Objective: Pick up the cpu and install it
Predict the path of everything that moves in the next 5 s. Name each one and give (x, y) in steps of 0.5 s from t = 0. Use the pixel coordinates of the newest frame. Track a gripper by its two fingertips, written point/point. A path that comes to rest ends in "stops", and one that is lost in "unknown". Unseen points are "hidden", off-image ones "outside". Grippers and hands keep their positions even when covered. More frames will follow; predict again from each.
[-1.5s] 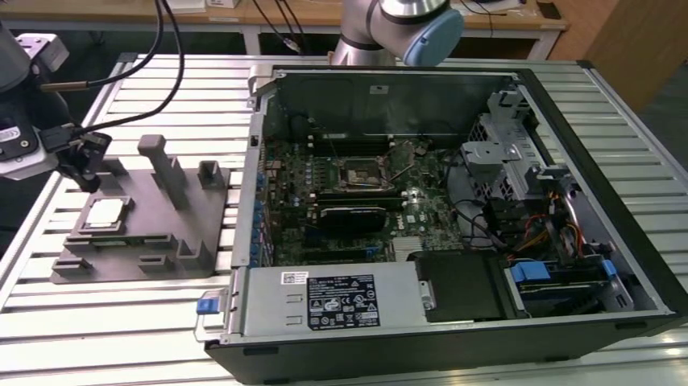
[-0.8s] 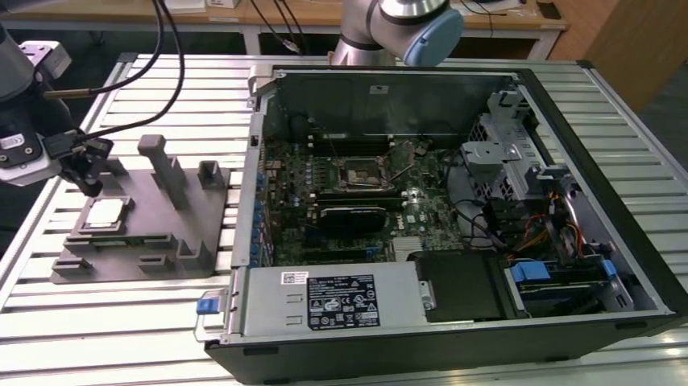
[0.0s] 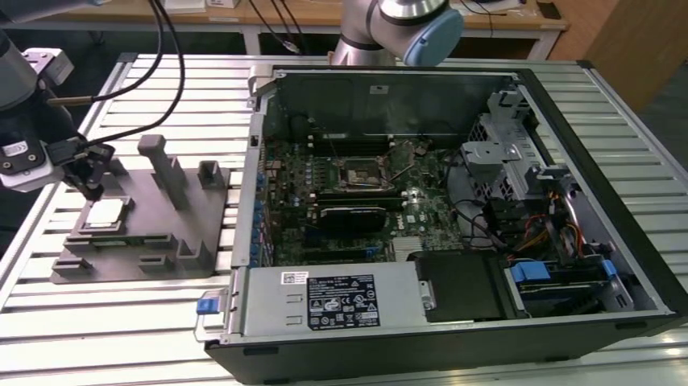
gripper: (108, 204)/(107, 204) (109, 207)/(108, 207) (110, 209)/(109, 209) (111, 212)/(111, 212) (113, 214)/(112, 214) (114, 216)/(114, 216) stops

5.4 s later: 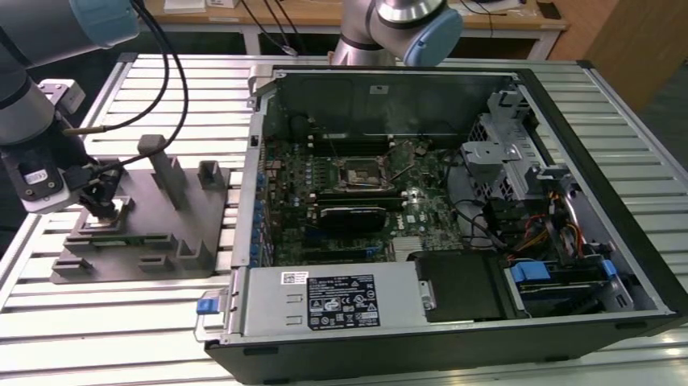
gripper: (119, 219)/(113, 219) (124, 219)/(107, 219) (131, 219)/(99, 219) (132, 218)/(96, 219) (131, 219)/(96, 220) (132, 220)/(96, 221) (133, 219)/(97, 221) stops

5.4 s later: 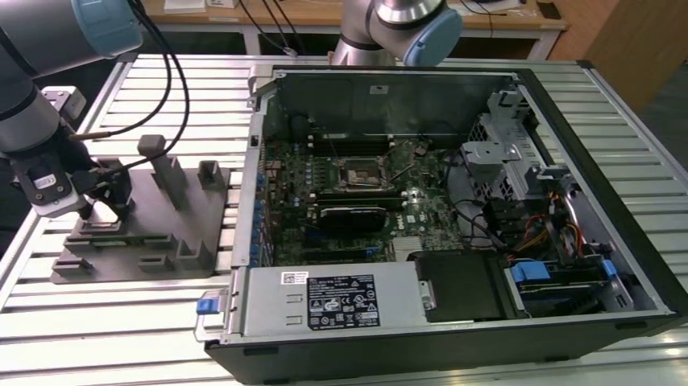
silver square CPU: (105, 212) (104, 210) (103, 209) (102, 207) (98, 203) (93, 198) (90, 195) (88, 191) (84, 187) (81, 184) (78, 181)
gripper: (132, 221)/(103, 222) (132, 221)/(103, 222) (130, 219)/(101, 220) (128, 216)/(99, 217) (124, 212)/(95, 213) (121, 208)/(91, 209) (119, 205)/(88, 206) (117, 202)/(86, 203) (114, 199)/(83, 200) (111, 195)/(80, 196) (109, 192)/(77, 193)

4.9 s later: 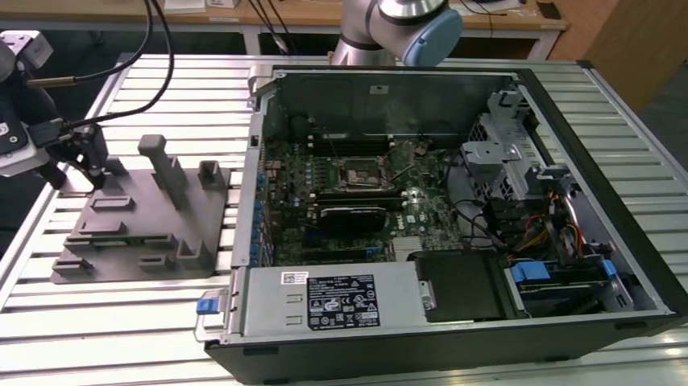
silver square CPU: (79, 181) (76, 178) (73, 175) (70, 172) (66, 168) (64, 166) (61, 162) (58, 159) (55, 155) (52, 152) (49, 148)
gripper: (109, 193)/(77, 194) (107, 190)/(75, 191) (104, 186)/(72, 188) (102, 183)/(68, 184) (99, 180)/(66, 181) (97, 177)/(63, 178) (95, 174)/(61, 175) (93, 172)/(58, 173) (90, 169)/(55, 170) (88, 165)/(52, 167) (85, 162)/(49, 163)

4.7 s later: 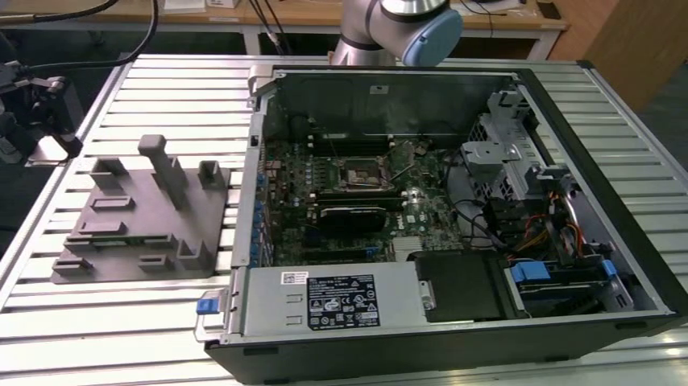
silver square CPU: (50, 150) (47, 146) (44, 143) (40, 139) (36, 134) (32, 129) (27, 124) (23, 120) (19, 116) (16, 112) (13, 109)
gripper: (87, 164)/(51, 165) (84, 160)/(48, 162) (81, 157)/(44, 158) (78, 153)/(41, 154) (74, 148)/(37, 150) (71, 144)/(33, 145) (67, 140)/(29, 141) (64, 136)/(25, 137) (61, 132)/(22, 133) (58, 127)/(18, 128) (55, 124)/(14, 125)

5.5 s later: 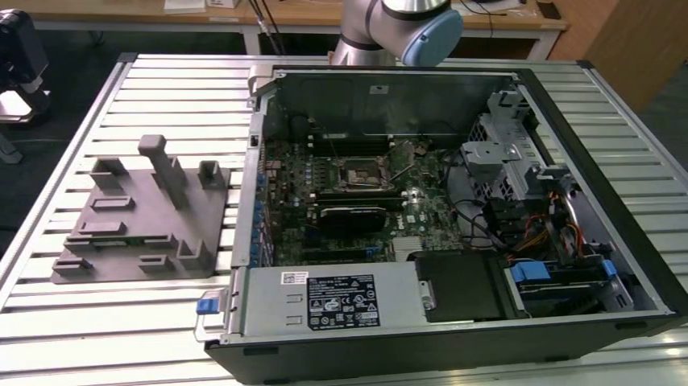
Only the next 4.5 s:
silver square CPU: (10, 106) (15, 106) (20, 106) (26, 106) (31, 106) (41, 106) (51, 106) (60, 106) (71, 105) (77, 105)
gripper: (54, 123)/(14, 124) (56, 123)/(15, 124) (60, 123)/(20, 124) (67, 123)/(27, 124) (75, 123)/(34, 124) (82, 122)/(42, 123) (90, 122)/(50, 123) (99, 122)/(59, 123) (108, 122)/(69, 123) (118, 121)/(78, 122)

